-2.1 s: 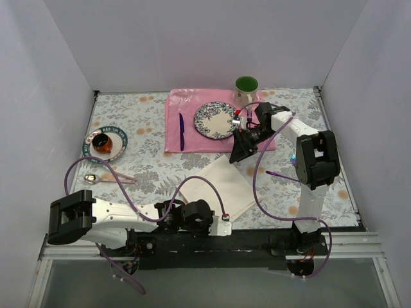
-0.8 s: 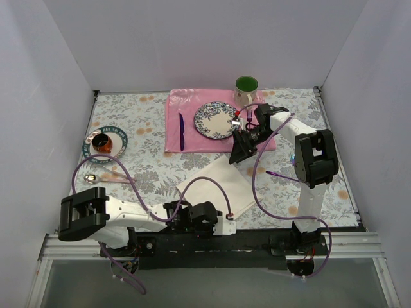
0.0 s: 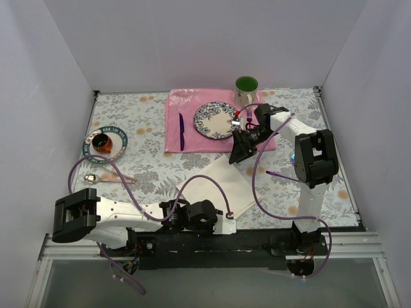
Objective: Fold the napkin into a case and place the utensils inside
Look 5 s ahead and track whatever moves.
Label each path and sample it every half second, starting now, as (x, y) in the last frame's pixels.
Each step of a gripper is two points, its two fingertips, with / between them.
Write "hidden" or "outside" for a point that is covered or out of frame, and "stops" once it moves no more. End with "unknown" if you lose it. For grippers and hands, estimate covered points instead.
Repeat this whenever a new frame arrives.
robot's left gripper: (214, 221)/(214, 230) (213, 223)/(212, 230) (213, 223)/(212, 229) (213, 222)/(213, 226) (215, 217)/(215, 222) (216, 217)/(216, 219) (214, 217)/(214, 222) (214, 220)/(213, 222) (214, 193)/(214, 194) (221, 209)/(223, 227) (212, 213)/(215, 230)

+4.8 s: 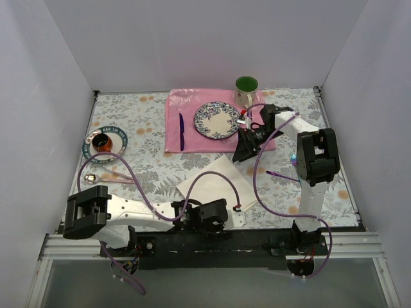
robot's left gripper: (215, 212)/(219, 232) (210, 215)/(212, 228) (211, 218)/(211, 221) (215, 190)/(216, 192) (214, 176)/(214, 177) (216, 170)/(217, 171) (220, 168)/(221, 170) (215, 156)/(224, 170) (197, 165)/(207, 164) (199, 182)/(208, 174) (193, 188)/(204, 178)
robot's right gripper: (233, 160)/(239, 161) (233, 160)/(239, 161) (233, 160)/(239, 161) (233, 160)/(239, 161) (236, 161)/(242, 162) (238, 163)/(244, 165) (240, 164)/(246, 166) (240, 162)/(245, 163) (233, 176)/(234, 177) (231, 189)/(232, 191) (231, 192)/(234, 195)

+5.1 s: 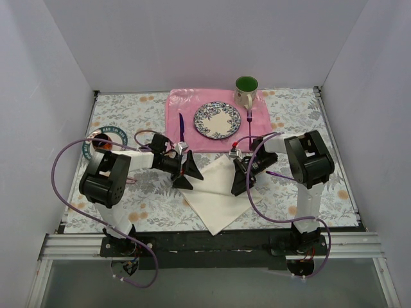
robot's left gripper: (193, 188)/(203, 178) (192, 188)/(202, 178) (203, 182)/(210, 177) (198, 190)/(206, 183) (198, 189)/(205, 184) (195, 192)/(202, 185) (195, 192)/(202, 186) (194, 193)/(201, 186) (194, 192)/(201, 185) (196, 177)/(203, 172) (186, 173)/(193, 166)
robot's right gripper: (231, 192)/(234, 195) (233, 192)/(237, 193) (227, 189)/(227, 190) (219, 190)/(218, 193) (211, 188)/(213, 187) (203, 195)/(206, 195) (217, 200)/(220, 200) (230, 201)/(232, 202) (235, 198)/(237, 200) (228, 187)/(231, 185) (218, 177)/(222, 176)

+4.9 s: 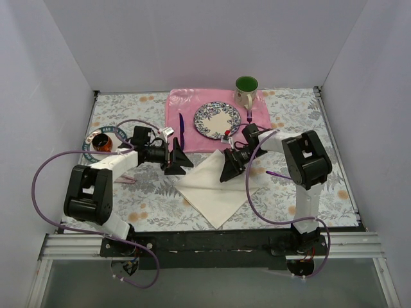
robot's left gripper: (186, 173)/(194, 166) (193, 177)/(198, 173) (196, 190)/(200, 187) (195, 190)/(198, 188) (194, 190)/(197, 188) (204, 169)/(207, 168) (197, 162)/(201, 160) (196, 162)/(200, 160) (196, 162)/(201, 160) (196, 165)/(200, 163) (203, 177)/(206, 175)
robot's right gripper: (220, 180)/(224, 180) (221, 179)/(224, 177) (217, 190)/(221, 189) (228, 189)/(230, 191) (236, 188)/(238, 190) (234, 172)/(237, 171) (223, 165)/(226, 163) (219, 167)/(223, 165) (219, 162)/(219, 162) (217, 163)/(217, 163) (218, 166)/(218, 166)

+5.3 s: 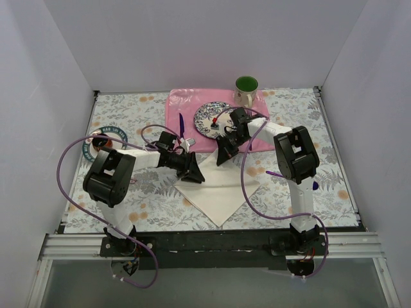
robot's right gripper: (217, 164)/(217, 164) (216, 161)/(221, 159) (213, 184)/(217, 183) (213, 190)/(219, 190) (223, 191)/(227, 192) (233, 189)/(237, 194) (232, 181)/(236, 182) (234, 184)/(239, 186) (239, 185)/(244, 187) (245, 182)/(251, 183) (220, 176)/(223, 177)

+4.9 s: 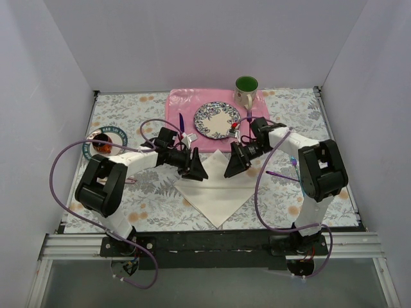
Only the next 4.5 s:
white cloth napkin: (218, 187) (218, 187) (218, 187) (218, 187) (218, 187) (216, 190) (214, 193) stops
robot's left gripper: (203, 180)/(208, 177) (196, 186)/(202, 183) (189, 188)/(194, 184) (187, 180)/(191, 177) (178, 174)/(184, 172) (178, 186)/(182, 186) (180, 178)/(184, 178) (176, 168)/(184, 168) (175, 165)/(183, 167) (174, 169)/(182, 170)
robot's right gripper: (224, 176)/(227, 176) (213, 183)/(217, 185) (222, 188)/(226, 191) (227, 182)/(231, 184) (227, 150)/(232, 145) (235, 173)/(235, 173) (232, 204)/(232, 204) (221, 167)/(222, 164) (222, 158)/(225, 150) (220, 164)/(221, 155)

